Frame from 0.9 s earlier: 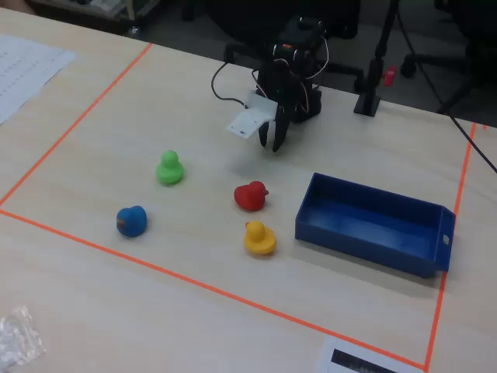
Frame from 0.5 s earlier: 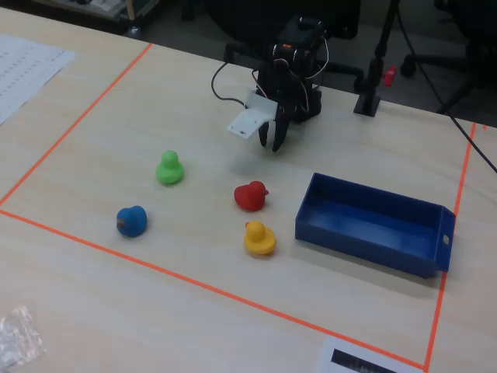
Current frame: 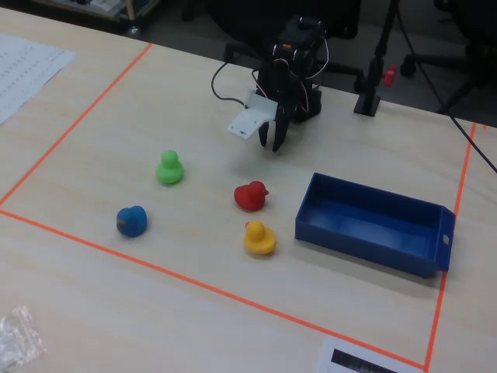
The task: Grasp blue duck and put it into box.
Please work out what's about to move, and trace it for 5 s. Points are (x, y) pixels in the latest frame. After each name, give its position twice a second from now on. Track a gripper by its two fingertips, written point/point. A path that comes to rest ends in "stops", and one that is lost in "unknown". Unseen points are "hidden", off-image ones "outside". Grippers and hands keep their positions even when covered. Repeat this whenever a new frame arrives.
blue rubber duck: (132, 221) (132, 221) (132, 221) (132, 221) (132, 221) (133, 220) (136, 211) (140, 203) (206, 188) (366, 200) (363, 218)
gripper: (265, 148)/(271, 151) (265, 148)/(271, 151) (266, 148)/(268, 149) (216, 127)/(228, 137) (128, 114)/(141, 127) (122, 189)/(140, 205) (108, 221)/(125, 239) (115, 219)/(118, 223) (204, 191)/(206, 193) (364, 211)/(369, 213) (328, 203)/(359, 219)

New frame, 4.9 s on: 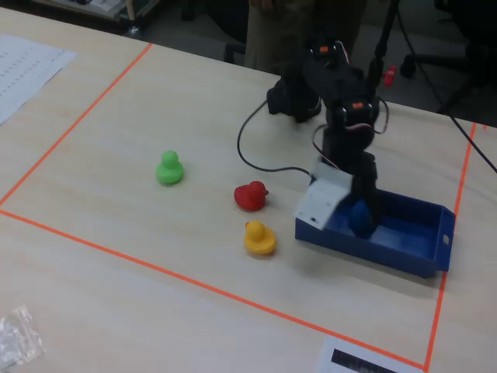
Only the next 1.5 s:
gripper: (340, 211)/(373, 227) (285, 148)/(285, 148) (256, 151)/(256, 151) (262, 146)/(263, 146)

